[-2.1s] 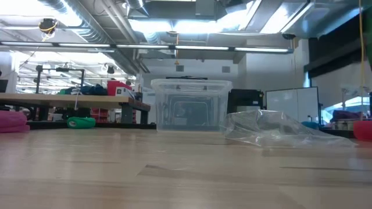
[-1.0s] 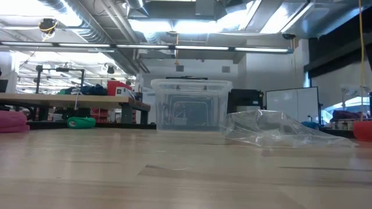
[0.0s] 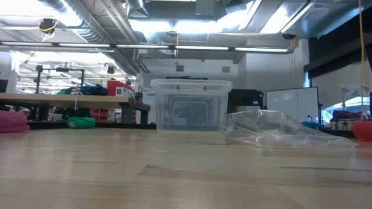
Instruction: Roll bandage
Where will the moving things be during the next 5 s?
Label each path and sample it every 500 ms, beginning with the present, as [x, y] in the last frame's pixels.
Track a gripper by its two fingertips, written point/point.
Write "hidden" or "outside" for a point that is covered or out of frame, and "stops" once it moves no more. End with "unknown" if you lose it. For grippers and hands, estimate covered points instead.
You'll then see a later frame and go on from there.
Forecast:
green bandage: hidden hidden hidden hidden hidden hidden hidden hidden hidden [330, 28] [311, 34]
robot's right gripper: outside outside [280, 7]/[269, 26] outside/[287, 5] outside outside outside outside [304, 12]/[296, 26] [339, 1]/[310, 26] outside

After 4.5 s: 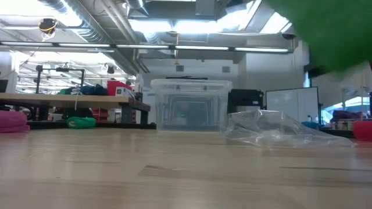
green bandage: [330, 28] [311, 34] [291, 39] [283, 51] [283, 66] [282, 78] [281, 80] [275, 74] [254, 60] [220, 60] [195, 65]
robot's right gripper: [339, 1]/[310, 26] outside outside outside [283, 44]/[283, 45] [288, 90]/[288, 90] [288, 91]/[288, 91] [287, 49]/[279, 59] outside/[270, 19] outside outside

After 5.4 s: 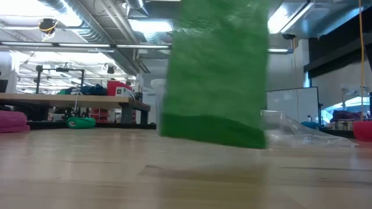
green bandage: [217, 73] [231, 75] [256, 62] [270, 56] [272, 60] [276, 55] [235, 41] [231, 44] [241, 48] [236, 51] [239, 57]
robot's right gripper: outside outside outside outside outside outside outside outside outside outside outside/[299, 5]

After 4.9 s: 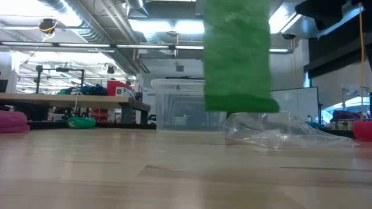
green bandage: [238, 56] [243, 58] [246, 59] [245, 57] [294, 42] [356, 20] hidden hidden hidden hidden hidden
robot's right gripper: outside/[300, 3] outside/[286, 16] [289, 8]/[265, 33] [260, 12]/[241, 31] outside outside outside outside outside outside outside

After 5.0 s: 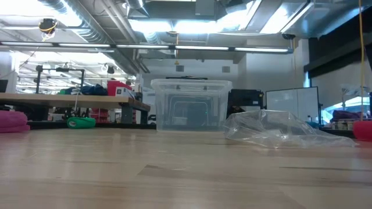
green bandage: hidden hidden [237, 3] [259, 15] [254, 51] [282, 56] [335, 27] [335, 36] [327, 40] [320, 41] [316, 37]
robot's right gripper: outside outside outside [258, 6]/[261, 31] outside/[254, 13] outside outside outside outside outside outside

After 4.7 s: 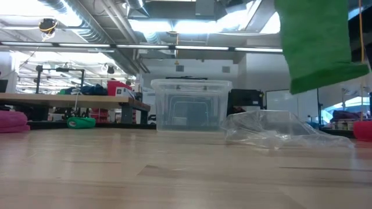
green bandage: [317, 42] [316, 33] [316, 26] [318, 20] [319, 15] [306, 20] [291, 25] [305, 22] hidden hidden hidden
robot's right gripper: outside outside outside outside outside/[344, 10] outside outside outside outside outside outside

